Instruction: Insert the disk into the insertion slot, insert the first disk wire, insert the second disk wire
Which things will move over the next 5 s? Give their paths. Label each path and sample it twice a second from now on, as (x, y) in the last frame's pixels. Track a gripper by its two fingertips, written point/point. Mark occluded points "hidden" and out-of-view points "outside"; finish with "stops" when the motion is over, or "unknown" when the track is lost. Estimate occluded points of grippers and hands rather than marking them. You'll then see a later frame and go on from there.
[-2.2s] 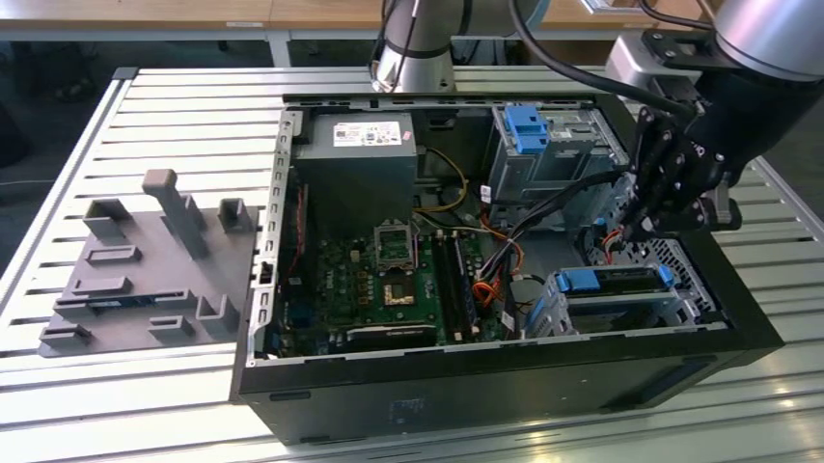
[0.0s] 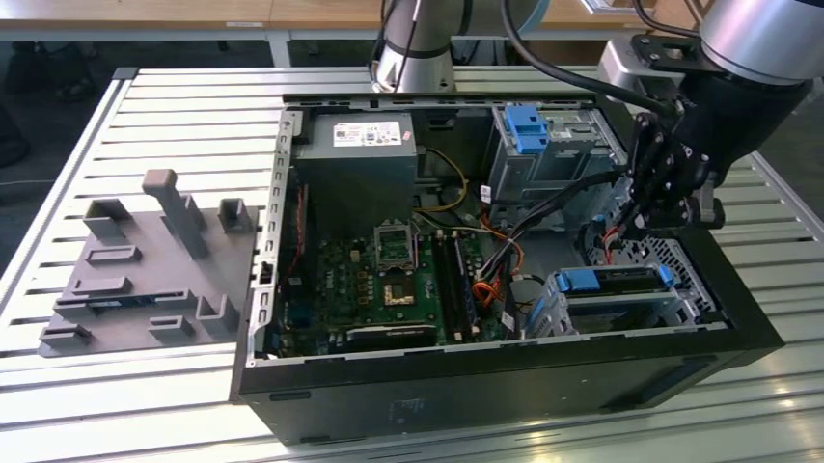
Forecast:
gripper: (627, 227)/(630, 235) (628, 228)/(630, 233) (628, 229)/(630, 234) (631, 236)/(633, 242) (633, 243)/(636, 248) (636, 248)/(639, 254) (638, 251)/(641, 257) stops

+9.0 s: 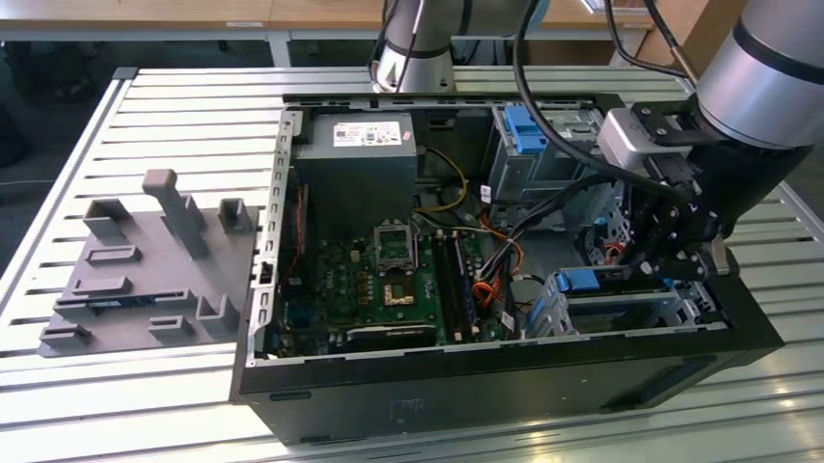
gripper: (630, 267)/(634, 273) (633, 259)/(640, 271) (637, 254)/(643, 266) (640, 259)/(641, 260) (642, 259)/(642, 260) (645, 259)/(646, 259) (648, 258)/(648, 259) (649, 256)/(650, 257) (646, 248)/(646, 248) (627, 248)/(628, 248) (618, 246)/(618, 246)

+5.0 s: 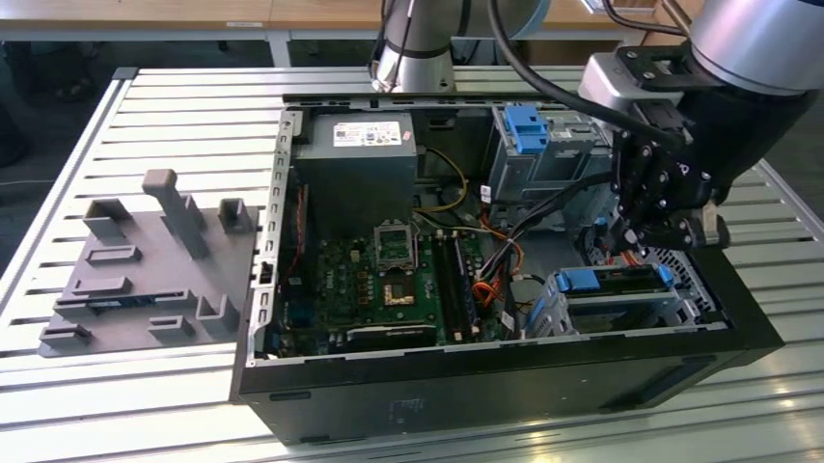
gripper: (618, 246)/(618, 246) (611, 235)/(611, 235) (604, 225)/(606, 229) (598, 215)/(604, 227) (593, 214)/(601, 231) (592, 221)/(601, 238) (593, 227)/(602, 244) (594, 232)/(600, 243) (596, 235)/(598, 239) (599, 241)/(601, 245) (601, 243)/(603, 248)

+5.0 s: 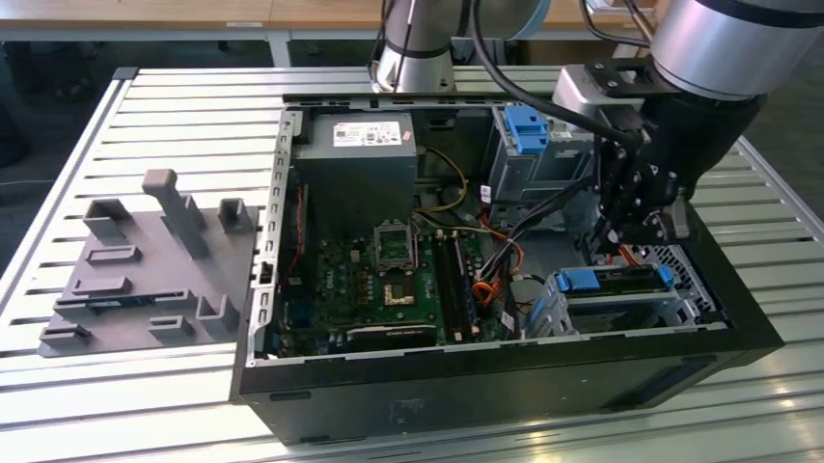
gripper: (601, 243)/(603, 248) (605, 248)/(607, 252) (609, 257)/(611, 262) (612, 260)/(614, 265) (613, 263)/(615, 267) stops

